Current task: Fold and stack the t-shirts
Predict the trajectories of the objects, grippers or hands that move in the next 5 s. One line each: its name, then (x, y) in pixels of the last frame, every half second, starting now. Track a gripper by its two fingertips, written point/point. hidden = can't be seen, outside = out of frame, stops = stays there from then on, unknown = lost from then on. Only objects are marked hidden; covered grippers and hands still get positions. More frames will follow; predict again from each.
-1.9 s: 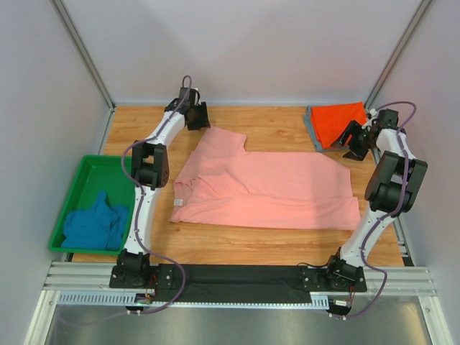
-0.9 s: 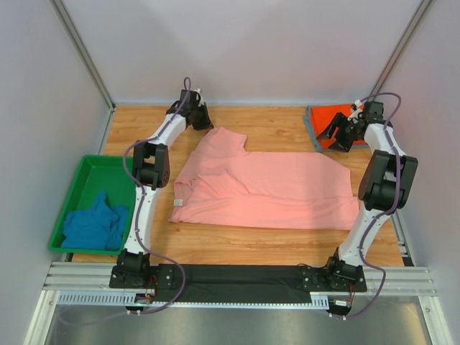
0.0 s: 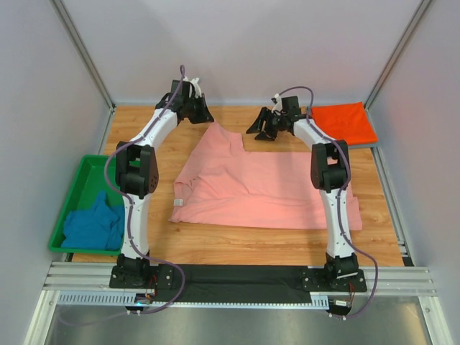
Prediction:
robot's left gripper: (214, 120)/(214, 120) (214, 121)/(214, 121) (214, 121)/(214, 121) (211, 126)/(211, 126) (201, 128)/(201, 128) (204, 169)/(204, 169) (212, 168)/(215, 168) (220, 155)/(225, 155) (219, 165)/(224, 166) (224, 166)/(225, 166) (222, 160)/(222, 160)
robot's right gripper: (249, 132)/(256, 138) (240, 131)/(246, 135) (240, 133)/(243, 134) (241, 134)/(241, 134) (249, 130)/(249, 130) (257, 166)/(257, 166) (258, 182)/(259, 183) (251, 173)/(259, 173) (255, 181)/(263, 181) (255, 184)/(261, 184) (256, 176)/(256, 176)

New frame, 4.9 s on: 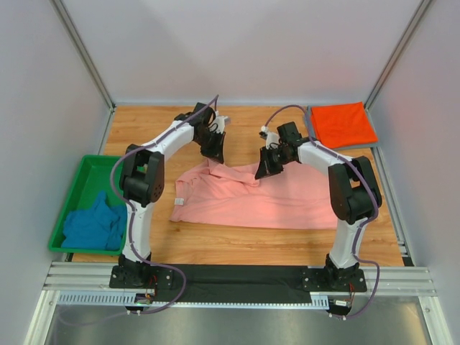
pink t-shirt: (267, 191) (265, 190) (265, 190) (268, 192) (270, 196) (270, 196) (270, 196) (270, 196) (259, 194) (255, 193) (254, 193)
robot's left gripper: (223, 162)/(223, 162) (215, 138)/(215, 138) (210, 142)/(210, 142) (209, 168)/(209, 168) (209, 205)/(209, 205) (222, 190)/(225, 191) (246, 192)/(252, 195) (244, 203)/(250, 206) (224, 197)/(230, 199) stops
robot's right gripper: (256, 178)/(256, 178) (256, 164)/(256, 164) (257, 158)/(257, 158) (258, 173)/(258, 173) (265, 196)/(265, 196) (275, 181)/(280, 181) (326, 154)/(333, 158) (343, 155)/(354, 162) (332, 161)/(341, 170) (323, 166)/(329, 177) (321, 156)/(327, 166)

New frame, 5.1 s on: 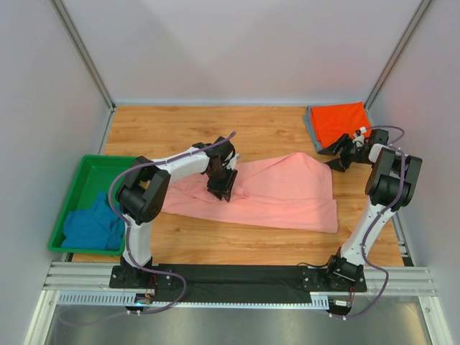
robot's left gripper: (222, 199)/(229, 201) (221, 199)/(228, 201) (221, 199)/(227, 201) (220, 199)/(227, 201) (221, 198)/(227, 200) (221, 198)/(227, 200) (220, 198)/(227, 200) (220, 199)/(227, 201) (223, 190)/(230, 193) (222, 188)/(229, 190) (216, 185)/(224, 188)
robot's right gripper: (319, 153)/(324, 163) (320, 141)/(324, 150) (322, 159)/(330, 170) (315, 151)/(319, 163) (311, 152)/(316, 163) (300, 163)/(308, 171) (299, 168)/(309, 175) (311, 161)/(319, 166) (312, 167)/(319, 173) (310, 167)/(316, 172) (312, 173)/(312, 173)

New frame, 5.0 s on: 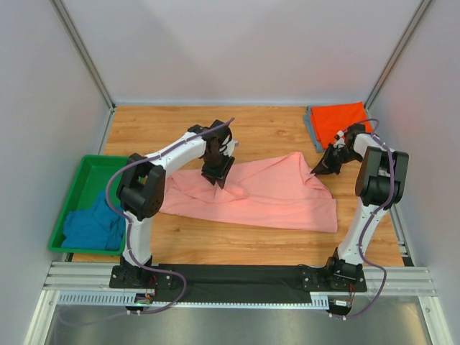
pink t-shirt: (251, 194) (251, 193) (252, 191) (252, 191) (252, 188) (248, 181) (247, 182) (247, 186) (246, 191) stops
robot's left gripper: (215, 184)/(223, 187) (214, 184)/(222, 187) (218, 185)/(225, 188) (222, 188)/(222, 188) (214, 154)/(214, 154) (179, 132)/(179, 132) (175, 134)/(175, 134) (171, 158)/(171, 158) (169, 175)/(169, 175) (171, 186)/(171, 186) (172, 174)/(176, 175)
robot's right gripper: (312, 173)/(312, 173) (314, 170)/(314, 170) (315, 165)/(316, 165) (316, 165)/(316, 165) (326, 150)/(326, 150) (330, 141)/(330, 141) (334, 145)/(334, 145) (335, 169)/(335, 169) (336, 175)/(336, 175) (332, 182)/(334, 182) (332, 171)/(344, 171)

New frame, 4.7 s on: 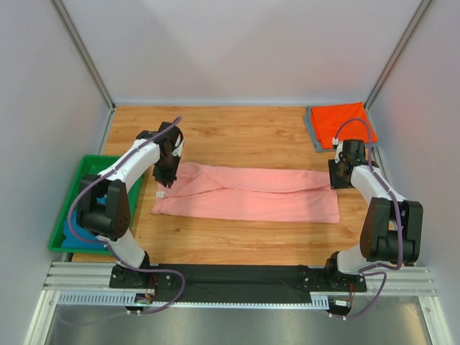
robot's left gripper: (167, 186)/(170, 187) (193, 169)/(197, 170) (198, 180)/(202, 181) (196, 184)/(200, 185) (195, 184)/(200, 185) (195, 184)/(200, 185) (190, 172)/(196, 172) (192, 173)/(199, 173) (202, 173)/(209, 175) (187, 166)/(195, 166) (165, 186)/(173, 183)
robot's right gripper: (334, 187)/(344, 186) (323, 168)/(331, 170) (324, 180)/(330, 182) (329, 174)/(329, 174) (332, 166)/(332, 166) (329, 164)/(330, 164) (326, 152)/(331, 153) (260, 150)/(266, 150) (263, 161)/(268, 160) (238, 158)/(246, 157) (206, 173)/(212, 170)

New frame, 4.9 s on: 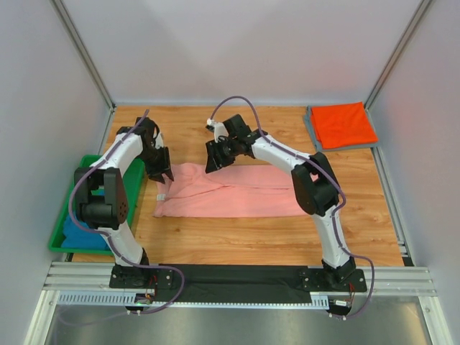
robot's left gripper: (166, 182)/(174, 180) (166, 195)/(173, 192) (162, 193)/(169, 189) (165, 196)/(171, 191) (165, 198)/(172, 194) (170, 196)/(170, 196) (171, 193)/(171, 193) (173, 194)/(173, 194) (175, 201)/(175, 201) (179, 212)/(179, 212) (176, 206)/(180, 204)
robot's right gripper: (207, 171)/(213, 168) (201, 176)/(205, 174) (200, 181)/(204, 179) (201, 179)/(201, 179) (200, 180)/(202, 179) (200, 178)/(200, 178) (200, 175)/(201, 174) (204, 175)/(204, 175) (209, 173)/(209, 173) (216, 185)/(216, 185) (223, 194)/(225, 193)

